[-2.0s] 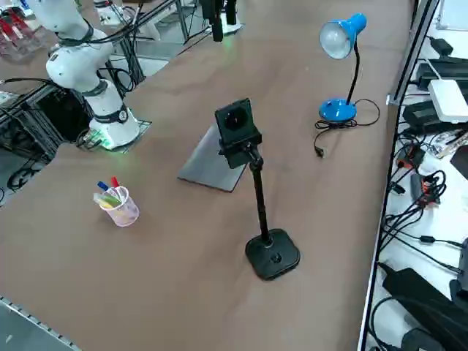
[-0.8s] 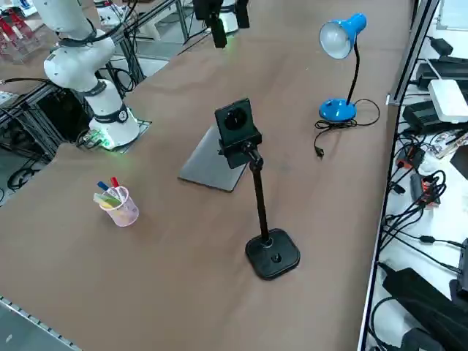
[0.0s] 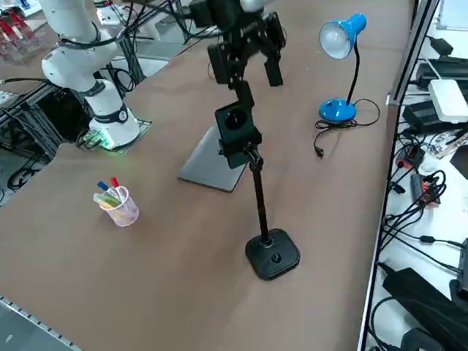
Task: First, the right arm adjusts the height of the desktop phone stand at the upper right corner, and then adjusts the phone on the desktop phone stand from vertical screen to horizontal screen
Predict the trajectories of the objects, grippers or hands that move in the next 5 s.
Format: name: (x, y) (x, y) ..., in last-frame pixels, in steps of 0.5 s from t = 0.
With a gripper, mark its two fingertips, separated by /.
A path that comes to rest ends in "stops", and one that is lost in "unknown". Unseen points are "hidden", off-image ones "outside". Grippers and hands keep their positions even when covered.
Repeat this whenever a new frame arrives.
dark green smartphone: (237, 134) (237, 134) (237, 134) (237, 134) (237, 134) (237, 134) (236, 134) (239, 135) (242, 142) (244, 154) (245, 164)
black desktop phone stand: (262, 214) (262, 214) (262, 214) (262, 214) (262, 214) (262, 214) (262, 214) (262, 215) (263, 217) (263, 222) (264, 225)
gripper: (248, 110)/(277, 87) (256, 140)/(287, 120) (246, 151)/(272, 135) (238, 160)/(264, 146) (239, 166)/(265, 154) (242, 167)/(263, 158) (248, 166)/(260, 161) (252, 164)/(264, 159) (253, 172)/(264, 168) (254, 185)/(265, 181) (256, 194)/(267, 190)

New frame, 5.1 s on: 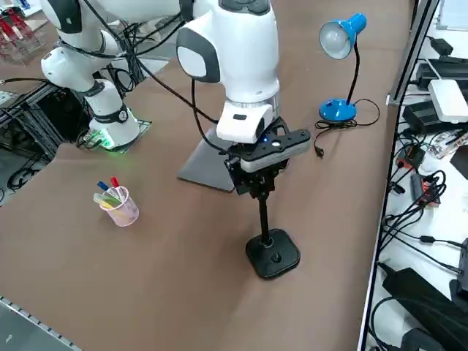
gripper: (257, 195)/(267, 191) (256, 201)/(266, 197) (257, 204)/(268, 200) (254, 208)/(270, 201) (239, 188)/(275, 175) (236, 139)/(271, 121) (235, 98)/(260, 77) (226, 81)/(245, 59) (223, 91)/(232, 72) (239, 121)/(240, 107) (264, 145)/(254, 134)

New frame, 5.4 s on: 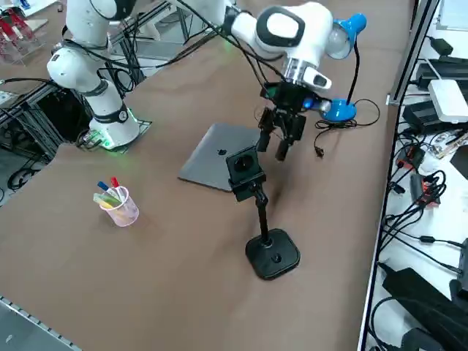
gripper: (280, 160)/(262, 152) (288, 176)/(263, 169) (283, 189)/(258, 182) (277, 195)/(252, 185) (267, 204)/(245, 191) (257, 206)/(237, 191) (252, 205)/(236, 192) (248, 204)/(236, 194) (246, 202)/(239, 196) (247, 200)/(242, 195) (251, 198)/(246, 194)

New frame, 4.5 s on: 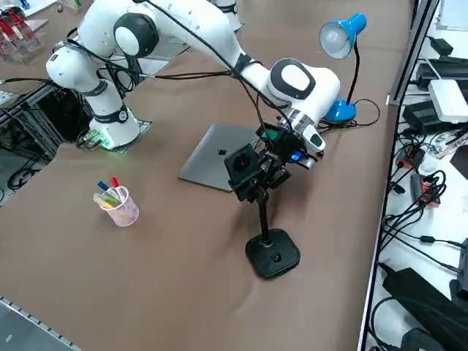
dark green smartphone: (246, 173) (246, 175) (246, 177) (246, 178) (244, 180) (242, 181) (241, 182) stops
gripper: (247, 200)/(242, 195) (251, 198)/(246, 194) (254, 195)/(249, 191) (258, 191)/(253, 187) (261, 187)/(256, 183) (261, 187)/(257, 184) (262, 184)/(259, 181) (261, 183)/(258, 180) (262, 179)/(259, 176) stops

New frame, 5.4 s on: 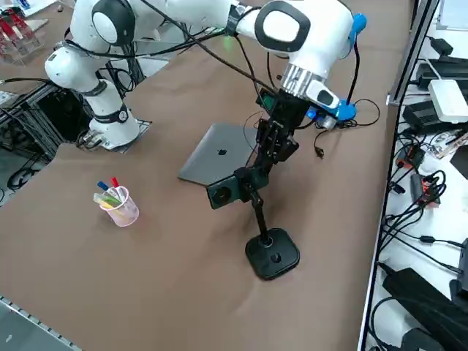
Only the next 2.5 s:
gripper: (261, 174)/(257, 171) (260, 172)/(255, 165) (266, 164)/(253, 150) (270, 136)/(261, 119) (268, 97)/(270, 78) (249, 75)/(257, 57)

